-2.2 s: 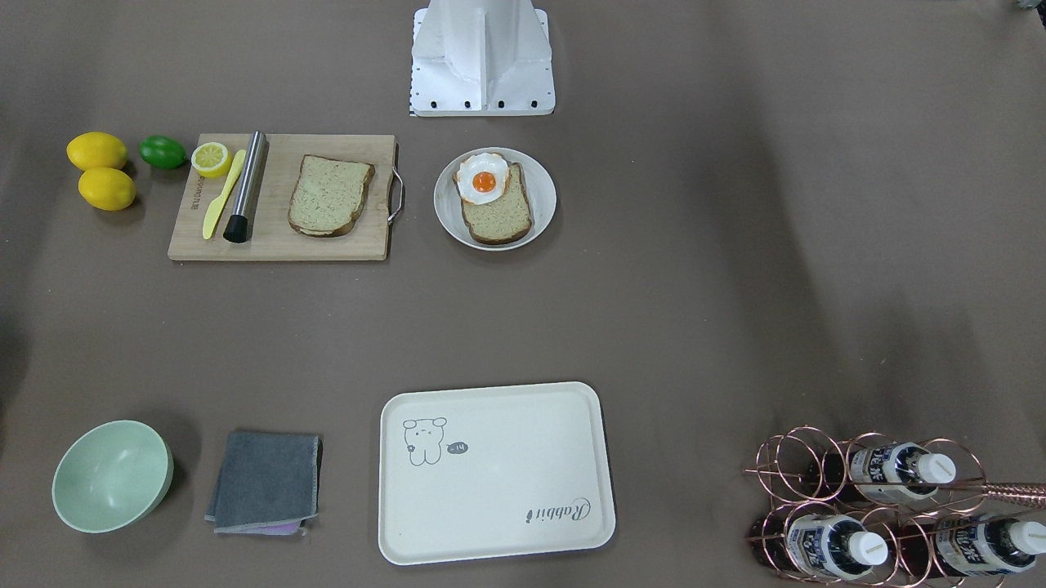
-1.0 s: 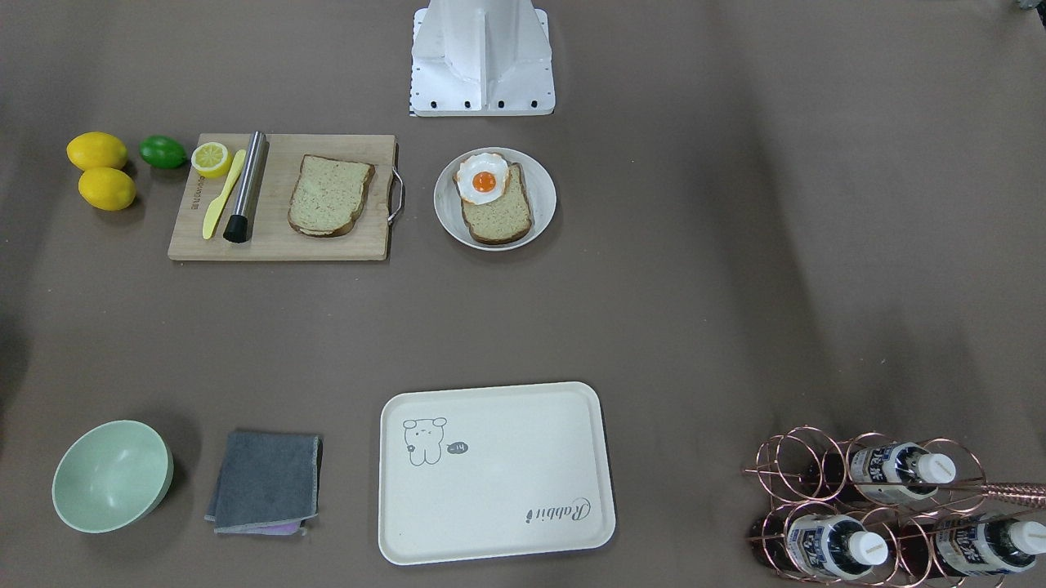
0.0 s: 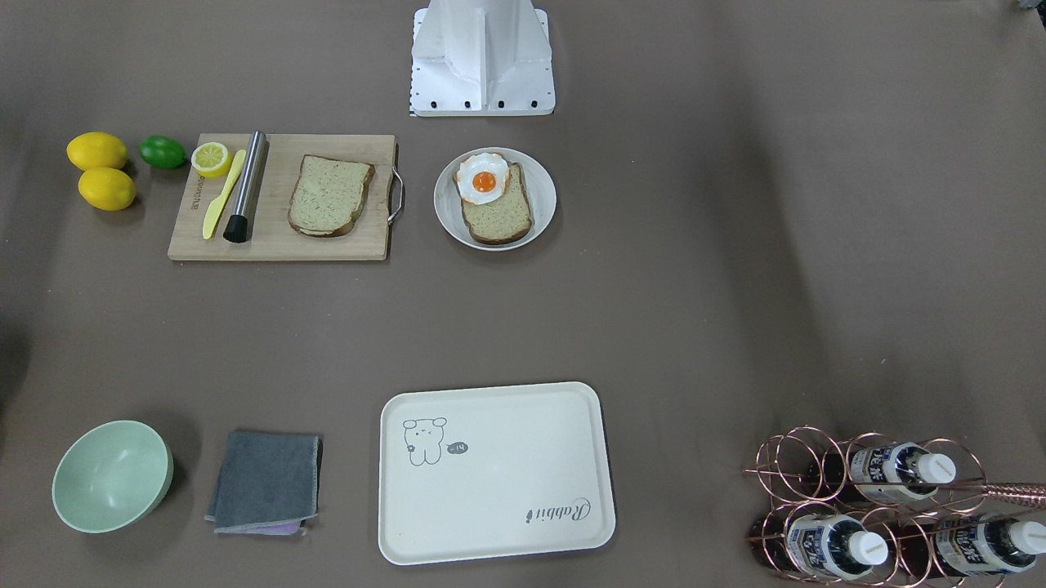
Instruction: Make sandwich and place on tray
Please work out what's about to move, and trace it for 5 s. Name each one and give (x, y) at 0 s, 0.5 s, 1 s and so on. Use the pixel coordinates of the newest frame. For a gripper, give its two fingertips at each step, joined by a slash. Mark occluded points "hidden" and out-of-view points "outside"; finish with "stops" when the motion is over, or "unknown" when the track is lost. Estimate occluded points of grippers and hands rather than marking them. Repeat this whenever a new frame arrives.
plain bread slice: (330, 194) (330, 194) (330, 194) (330, 194) (330, 194) (330, 194) (330, 194) (330, 194) (331, 196) (332, 197) (379, 196)
robot's left gripper: outside outside outside/(1042, 215) (940, 240)/(887, 212) (766, 233)/(718, 211) (687, 229)/(640, 210) (671, 226)/(624, 207) stops
robot's right gripper: outside outside outside (57, 230)/outside (209, 221)/(153, 227) (294, 205)/(245, 208) (310, 202)/(275, 205) (313, 203)/(285, 205) (307, 204)/(301, 204) (301, 199)/(297, 200) (367, 179)/(364, 180)

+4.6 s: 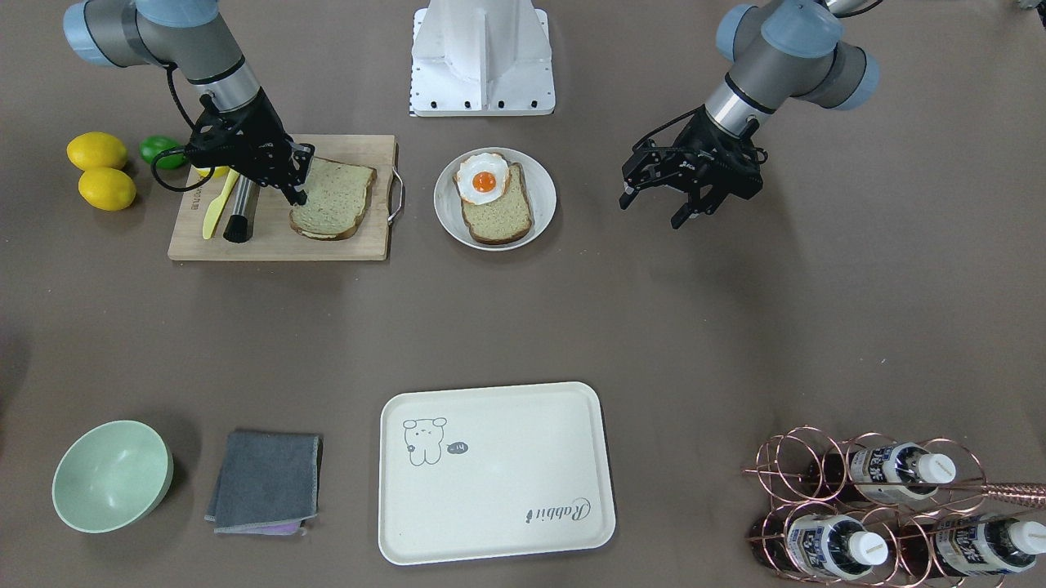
plain bread slice: (332, 198) (395, 196) (459, 194) (498, 193) (499, 192) (495, 193) stops
robot's left gripper: (670, 226)/(622, 207) (670, 226)/(623, 207) (671, 225)/(624, 206) (672, 226)/(625, 207) (672, 226)/(624, 208) (671, 226)/(623, 208) (671, 228)/(624, 209) (651, 223)/(603, 205) (609, 217)/(557, 200) (581, 201)/(532, 184) (571, 195)/(525, 178)
robot's right gripper: (306, 192)/(301, 192) (394, 182)/(391, 183) (460, 194)/(457, 195) (473, 202)/(470, 203) (472, 199)/(469, 201) (474, 196)/(456, 205) (463, 192)/(412, 212) (346, 245)/(285, 252) (84, 271)/(2, 283) outside outside

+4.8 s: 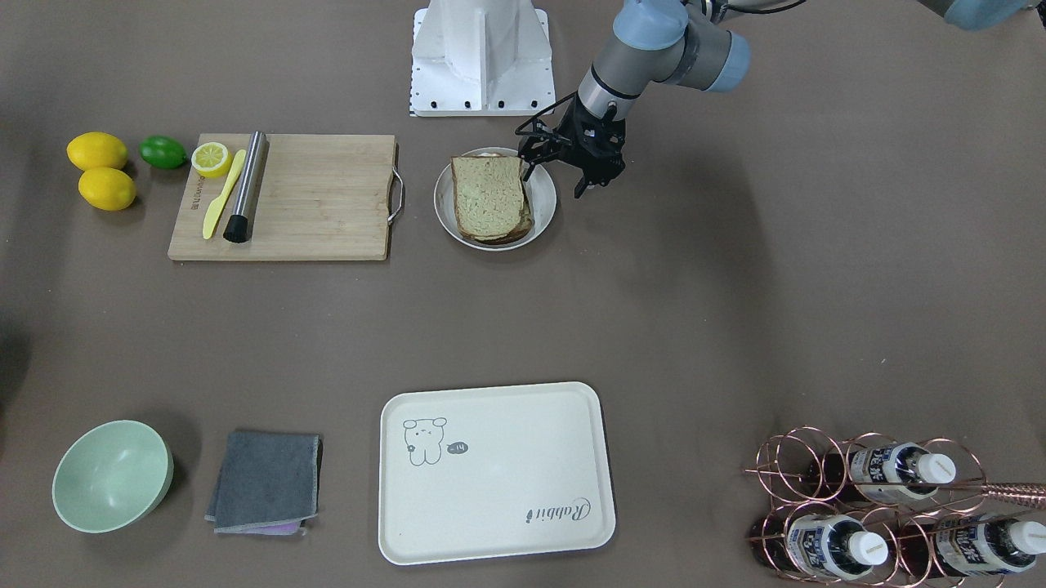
plain bread slice: (489, 196) (489, 196) (489, 196) (489, 196) (491, 201) (493, 222) (495, 243) (502, 306) (486, 405) (463, 487) (469, 488)
round white plate: (494, 198) (494, 198) (494, 198) (494, 198) (498, 203) (500, 224) (503, 244) (511, 304) (498, 400) (476, 482) (481, 480)
brown-crusted bread slice: (495, 203) (495, 203) (495, 203) (495, 203) (498, 207) (501, 228) (504, 249) (512, 309) (497, 403) (474, 483) (479, 483)
fried egg: hidden hidden hidden hidden hidden hidden hidden (497, 276) (483, 367) (461, 446) (466, 446)
robot's left gripper: (573, 196)/(526, 179) (568, 197)/(532, 185) (568, 205)/(547, 198) (564, 206)/(548, 201) (551, 203)/(550, 202) (554, 215)/(553, 215) (574, 255)/(572, 255) (590, 356)/(588, 356) (573, 445)/(572, 445) (554, 469)/(552, 469) (544, 467)/(543, 467)

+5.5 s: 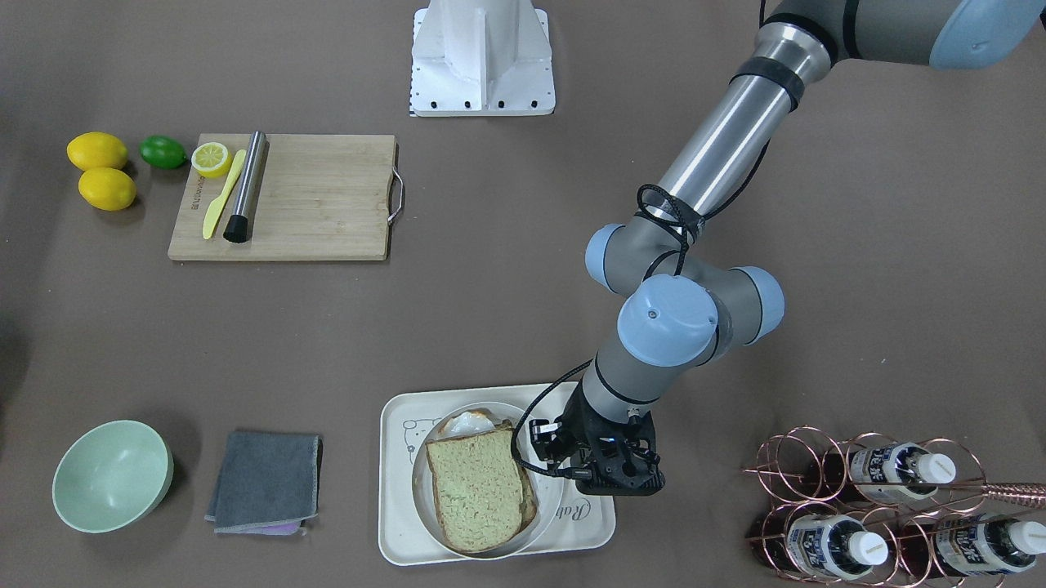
robot's left gripper: (569, 468)/(550, 467) (603, 454)/(545, 448) (666, 390)/(607, 381) (803, 312)/(744, 295) (967, 267)/(906, 242) outside outside outside outside stops

